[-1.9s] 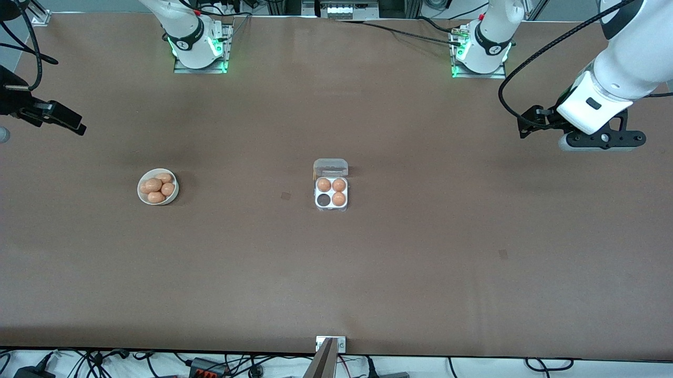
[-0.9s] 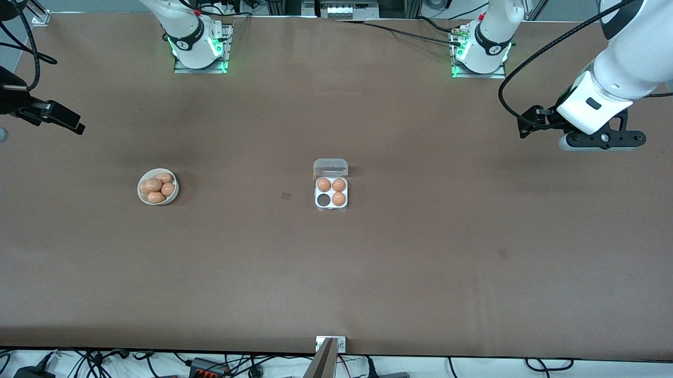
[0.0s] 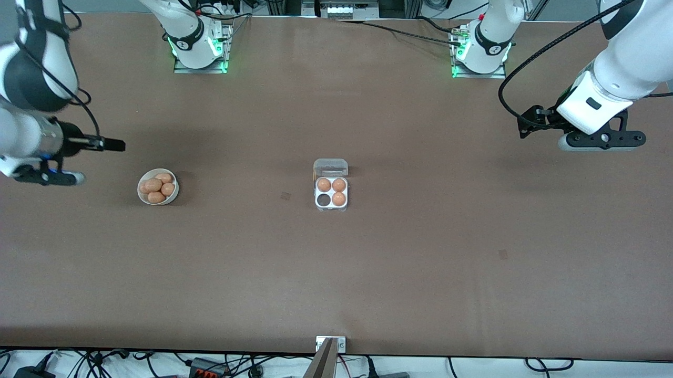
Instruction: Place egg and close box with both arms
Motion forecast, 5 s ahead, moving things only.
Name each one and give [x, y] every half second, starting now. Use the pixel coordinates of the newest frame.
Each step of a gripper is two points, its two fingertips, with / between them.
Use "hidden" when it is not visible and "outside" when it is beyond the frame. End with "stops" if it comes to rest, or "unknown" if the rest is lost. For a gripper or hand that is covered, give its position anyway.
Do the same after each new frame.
brown egg: [154, 185] [154, 185] [154, 185] [154, 185] [154, 185] [154, 185] [157, 186] [163, 189] [168, 191] [230, 198] [295, 216]
robot's right gripper: [88, 143]/[122, 147] [110, 175]/[142, 173] [131, 182]/[160, 179] [138, 184]/[166, 181] [142, 185]/[166, 182] [142, 184]/[161, 181] [145, 185]/[159, 182] [142, 185]/[156, 183] [159, 195]/[174, 191] [226, 207]/[241, 199] [287, 222]/[301, 213]

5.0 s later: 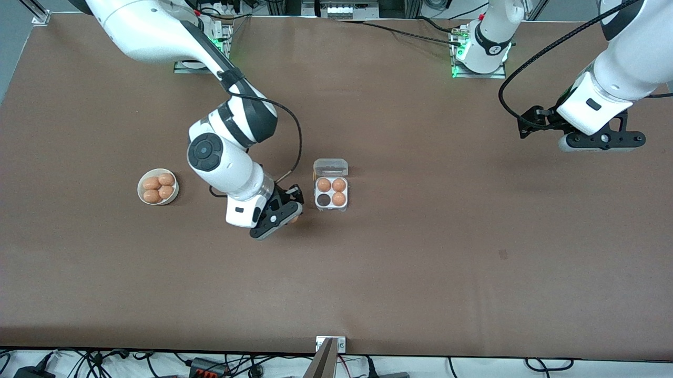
brown egg: [293, 216] [319, 209] [328, 202] stops
robot's left gripper: [523, 135]/[564, 134] [523, 135]/[564, 134] [523, 135]/[564, 134] [523, 135]/[564, 134] [523, 135]/[564, 134] [523, 135]/[564, 134] [518, 134]/[558, 134] [496, 125]/[536, 128] [437, 111]/[473, 120] [373, 124]/[396, 129] [344, 119]/[344, 119]
robot's right gripper: [286, 222]/[299, 213] [318, 216]/[330, 207] [326, 208]/[337, 199] [324, 206]/[335, 197] [317, 210]/[338, 192] [310, 213]/[333, 195] [275, 212]/[301, 194] [185, 196]/[215, 185] [97, 162]/[131, 160] [25, 111]/[66, 114] [42, 114]/[79, 117]

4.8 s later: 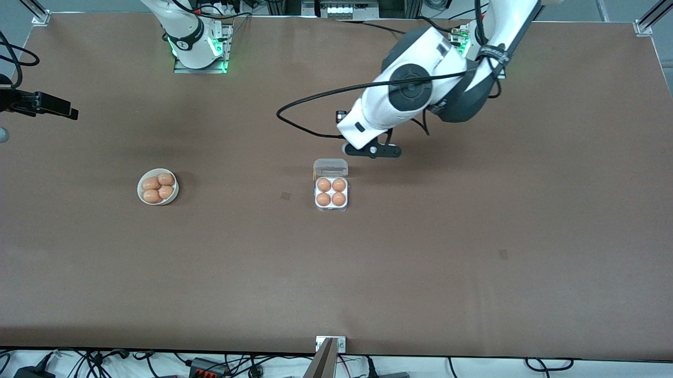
robot's left gripper: [351, 125]/[357, 125] [334, 126]/[334, 126] [327, 134]/[328, 134] [326, 145]/[327, 145] [328, 152]/[328, 152] [326, 162]/[326, 162] [329, 175]/[330, 175] [338, 191]/[343, 191] [364, 210]/[389, 211] [409, 203]/[441, 206] [453, 181]/[489, 183]
robot's right gripper: [37, 113]/[75, 115] [39, 126]/[76, 129] [39, 123]/[77, 125] stops

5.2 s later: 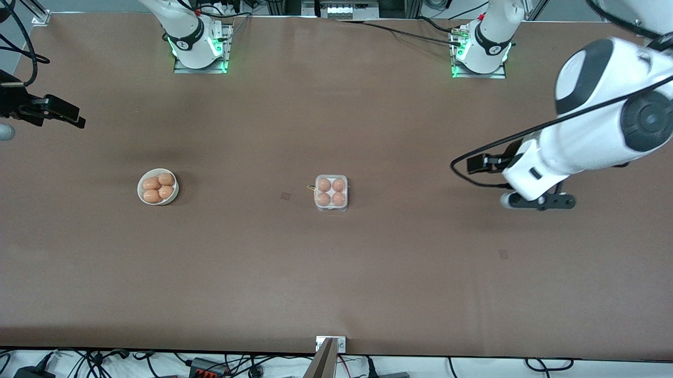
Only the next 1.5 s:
robot's left gripper: [471, 170]/[508, 171] [513, 157]/[554, 154] [521, 149]/[563, 146] [512, 134]/[552, 131]

